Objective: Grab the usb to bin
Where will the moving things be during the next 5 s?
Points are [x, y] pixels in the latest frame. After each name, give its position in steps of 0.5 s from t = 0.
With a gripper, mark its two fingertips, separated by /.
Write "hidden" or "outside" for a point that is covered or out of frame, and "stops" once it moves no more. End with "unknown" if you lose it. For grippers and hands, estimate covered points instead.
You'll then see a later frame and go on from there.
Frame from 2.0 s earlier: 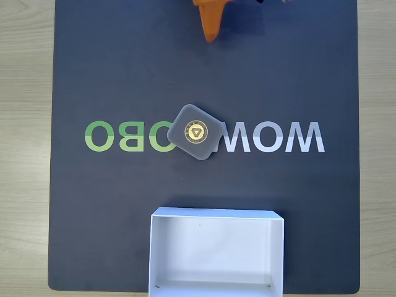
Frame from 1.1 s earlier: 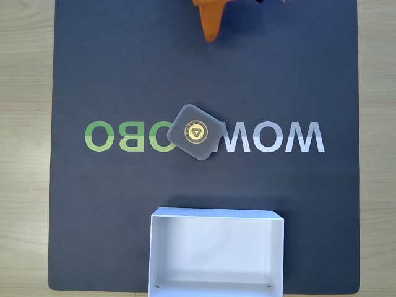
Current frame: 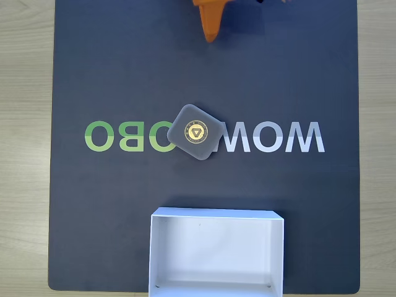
dark grey square USB case with gold emblem: [196, 132] [196, 132] [196, 132] [196, 132] [196, 132] [196, 132] [196, 132] [196, 132] [196, 131] [201, 130] [208, 140]
gripper: [211, 32]/[211, 32] [211, 32]/[211, 32] [211, 40]/[211, 40] [200, 95]/[200, 95] [204, 108]/[204, 109] [205, 86]/[204, 90] [205, 85]/[189, 145] [205, 95]/[191, 150] [205, 101]/[192, 153] [210, 102]/[205, 131] [222, 115]/[219, 149]

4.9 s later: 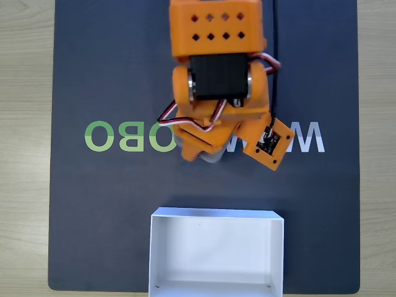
dark grey square USB case with gold emblem: [206, 132] [215, 170] [210, 242] [210, 268] [223, 269] hidden hidden hidden [235, 260] stops
gripper: [215, 107]/[211, 138] [233, 137]/[243, 178] [216, 218]/[220, 259] [217, 254]/[221, 294] [218, 236]/[223, 276] [233, 239]/outside [244, 246]/[248, 262] [220, 73]/[222, 77] [210, 38]/[213, 41] [210, 34]/[212, 37] [210, 34]/[212, 37]

